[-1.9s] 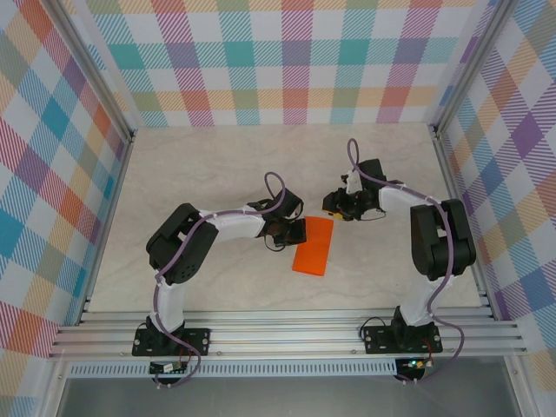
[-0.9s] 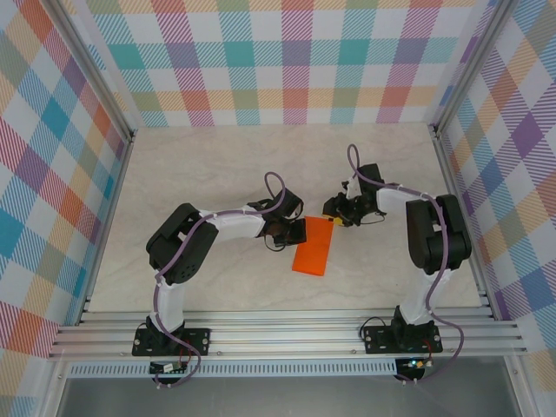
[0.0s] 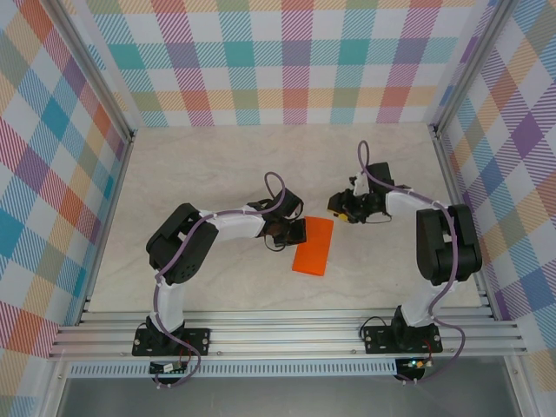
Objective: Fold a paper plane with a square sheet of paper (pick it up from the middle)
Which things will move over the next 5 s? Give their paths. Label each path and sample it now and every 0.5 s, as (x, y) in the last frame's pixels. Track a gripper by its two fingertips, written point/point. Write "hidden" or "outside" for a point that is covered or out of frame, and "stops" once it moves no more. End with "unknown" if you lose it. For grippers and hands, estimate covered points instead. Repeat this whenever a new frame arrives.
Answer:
robot's left gripper: (303, 241)/(303, 241) (303, 241)/(303, 241) (303, 241)/(303, 241) (303, 241)/(303, 241) (303, 241)/(303, 241) (304, 241)/(304, 241) (304, 241)/(304, 241) (304, 241)/(304, 241) (304, 241)/(304, 241) (283, 238)/(292, 236) (284, 242)/(298, 238)
robot's right gripper: (327, 209)/(334, 214) (326, 227)/(333, 233) (321, 228)/(328, 234) (320, 232)/(328, 238) (319, 238)/(328, 243) (319, 246)/(327, 251) (312, 257)/(321, 262) (310, 263)/(320, 268) (313, 272)/(324, 277) (321, 234)/(338, 241) (316, 235)/(331, 240)

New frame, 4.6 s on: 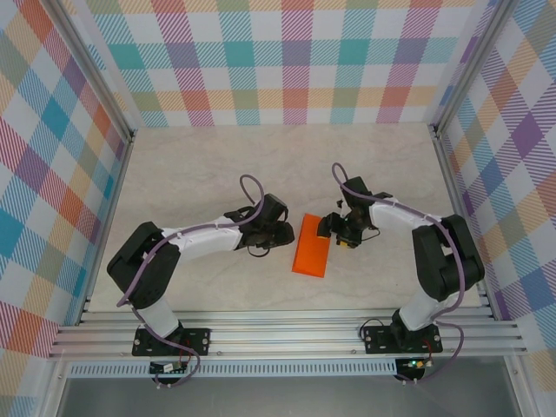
orange folded paper: (313, 246) (312, 245) (312, 244) (311, 243) (293, 226) (276, 226) (280, 235) stops
robot's left gripper: (279, 239)/(290, 237) (288, 244)/(302, 239) (300, 248)/(309, 244) (303, 242)/(303, 242) (291, 223)/(291, 223) (271, 215)/(271, 215) (285, 231)/(285, 231) (283, 234)/(288, 231) (282, 228)/(290, 224) stops
robot's right gripper: (320, 236)/(336, 243) (315, 234)/(330, 240) (316, 233)/(332, 239) (323, 234)/(341, 239) (325, 227)/(343, 233) (323, 224)/(341, 230) (318, 232)/(336, 235) (288, 260)/(303, 253) (281, 261)/(298, 252) (275, 264)/(292, 253) (280, 256)/(290, 249)

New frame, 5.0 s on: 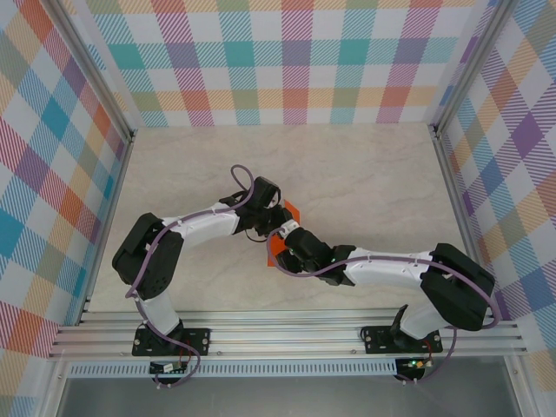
robot's left gripper: (283, 227)/(291, 224) (283, 229)/(289, 225) (282, 230)/(288, 226) (276, 230)/(283, 226) (265, 229)/(277, 224) (256, 236)/(268, 230) (261, 236)/(271, 231) (267, 237)/(275, 233) (273, 241)/(279, 238) (277, 240)/(283, 237) (279, 237)/(285, 235)
robot's right gripper: (280, 256)/(290, 249) (281, 255)/(291, 249) (285, 256)/(290, 252) (279, 254)/(280, 254) (280, 252)/(281, 252) (290, 250)/(291, 250) (290, 244)/(292, 243) (293, 243)/(295, 242) (293, 244)/(295, 243) (294, 243)/(296, 242) (295, 239)/(297, 238)

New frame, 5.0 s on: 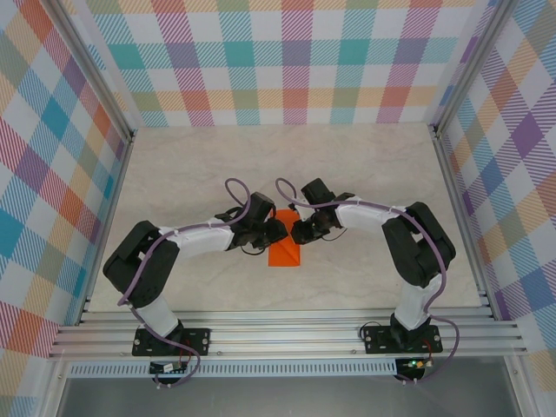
robot's right gripper: (295, 239)/(297, 238) (296, 239)/(298, 238) (297, 239)/(299, 238) (296, 237)/(298, 236) (293, 239)/(304, 236) (288, 244)/(297, 244) (287, 247)/(294, 247) (290, 245)/(290, 245) (294, 243)/(295, 243) stops

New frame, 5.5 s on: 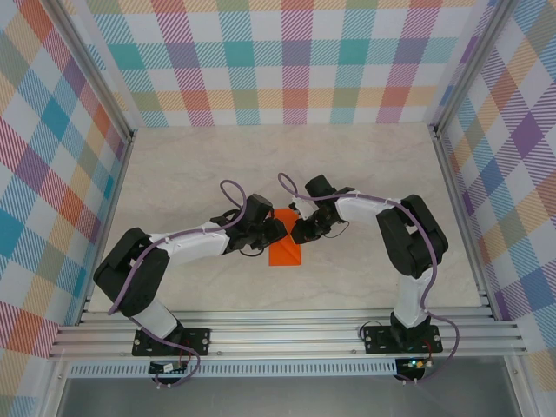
robot's right gripper: (294, 241)/(295, 241) (294, 242)/(296, 242) (294, 242)/(296, 242) (294, 242)/(296, 242) (294, 243)/(297, 242) (299, 233)/(305, 232) (292, 249)/(293, 249) (294, 256)/(296, 256) (298, 259)/(300, 259) (299, 261)/(301, 261) (304, 265)/(306, 265)

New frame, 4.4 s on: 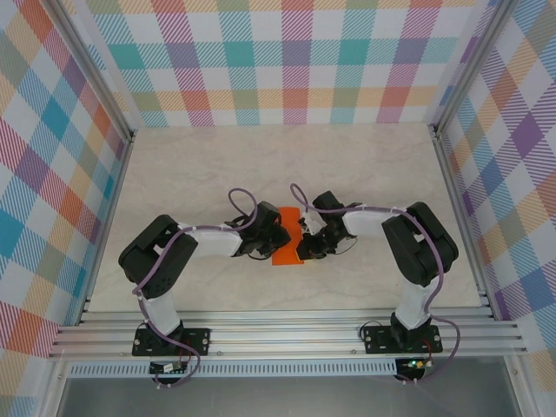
robot's left gripper: (284, 242)/(287, 240) (285, 243)/(288, 240) (285, 243)/(288, 240) (285, 243)/(289, 240) (287, 241)/(292, 237) (287, 242)/(291, 239) (282, 237)/(287, 234) (276, 233)/(282, 229) (261, 223)/(268, 219) (281, 233)/(287, 230) (282, 236)/(286, 233)

